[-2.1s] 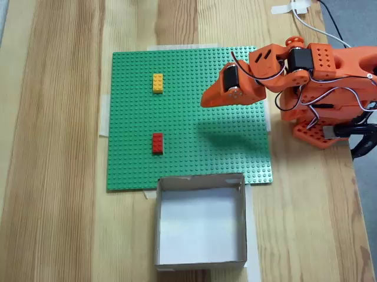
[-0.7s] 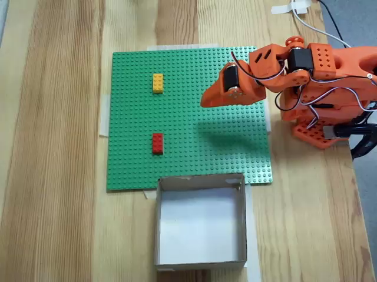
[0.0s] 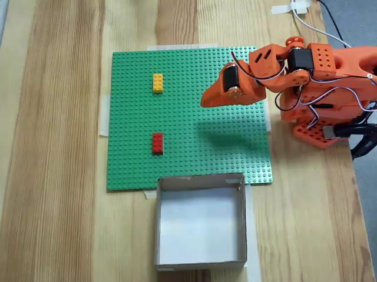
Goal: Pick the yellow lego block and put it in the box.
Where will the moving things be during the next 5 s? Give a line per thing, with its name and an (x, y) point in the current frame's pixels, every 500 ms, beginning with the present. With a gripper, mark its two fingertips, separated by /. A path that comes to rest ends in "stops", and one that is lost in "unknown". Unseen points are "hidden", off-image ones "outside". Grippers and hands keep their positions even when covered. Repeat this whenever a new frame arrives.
gripper: (204, 108)/(204, 108) (204, 108)/(204, 108) (204, 108)/(204, 108) (204, 108)/(204, 108) (204, 108)/(204, 108) (204, 108)/(204, 108) (203, 105)/(203, 105) (200, 89)/(200, 89) (184, 70)/(184, 70) (173, 68)/(173, 68) (170, 71)/(170, 71)

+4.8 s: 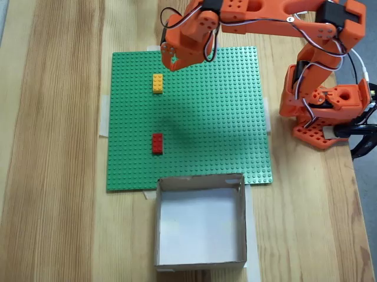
gripper: (169, 70)/(169, 70) (169, 75)/(169, 75) (168, 82)/(161, 80) (169, 85)/(150, 81) (164, 83)/(142, 78) (163, 81)/(141, 77) (165, 83)/(143, 80) (168, 82)/(146, 78) (171, 84)/(149, 80) (169, 90)/(150, 88) (166, 91)/(147, 89)

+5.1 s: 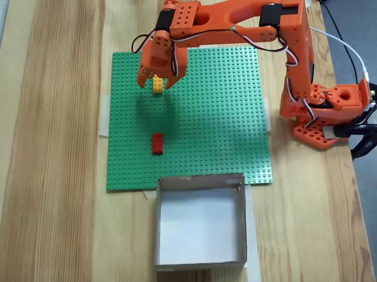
yellow lego block: (158, 83) (158, 83) (158, 83) (158, 83) (158, 83) (158, 83) (160, 83) (161, 83) (162, 86) (163, 88) (165, 100)
gripper: (166, 90)/(147, 88) (164, 86)/(146, 83) (165, 84)/(147, 81) (166, 85)/(149, 83) (167, 85)/(149, 83) (167, 86)/(150, 84) (167, 85)/(157, 85) (167, 85)/(161, 85) (167, 78)/(160, 77) (162, 69)/(155, 67) (165, 96)/(158, 96)

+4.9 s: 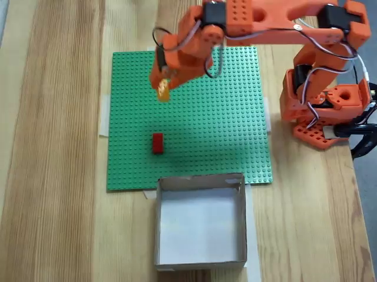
yellow lego block: (163, 90) (172, 136) (187, 181) (200, 208) (204, 229) (194, 238) (185, 235) (183, 227) (185, 229) (186, 231) (187, 232)
gripper: (164, 89)/(157, 88) (167, 134)/(159, 136) (184, 177)/(177, 181) (197, 205)/(192, 211) (201, 223)/(196, 230) (195, 234)/(190, 240) (180, 230)/(175, 236) (183, 221)/(179, 227) (188, 217)/(183, 224) (184, 212)/(163, 236) (160, 171)/(149, 176)

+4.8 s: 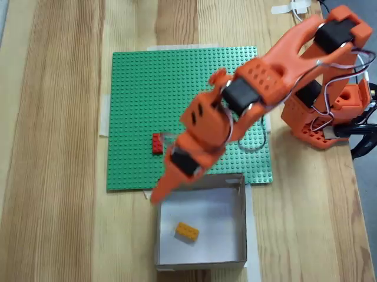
gripper: (169, 196)/(153, 208) (146, 114)/(144, 114) (177, 95)/(177, 95) (197, 106)/(197, 106) (203, 112)/(203, 112) stops

